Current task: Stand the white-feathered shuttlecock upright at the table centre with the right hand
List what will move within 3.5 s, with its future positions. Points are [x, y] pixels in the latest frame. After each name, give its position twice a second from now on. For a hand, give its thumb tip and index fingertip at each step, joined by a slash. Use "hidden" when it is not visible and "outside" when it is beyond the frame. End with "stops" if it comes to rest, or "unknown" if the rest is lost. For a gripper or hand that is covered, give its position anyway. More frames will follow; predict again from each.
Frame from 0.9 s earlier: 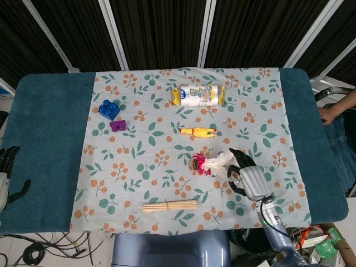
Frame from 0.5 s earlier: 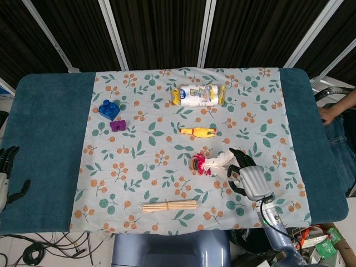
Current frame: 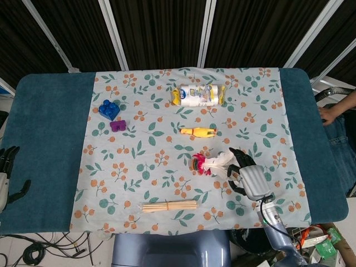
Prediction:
white-feathered shuttlecock: [214, 165] [212, 163] [206, 160] [198, 159] [191, 160] stops
right robot hand: [229, 181]/[229, 175] [227, 176]/[226, 171] [217, 166]/[216, 162] [200, 160]/[199, 156] [187, 162]/[186, 158] [185, 167]/[172, 141] [227, 167]/[221, 135] [253, 166]/[250, 132]

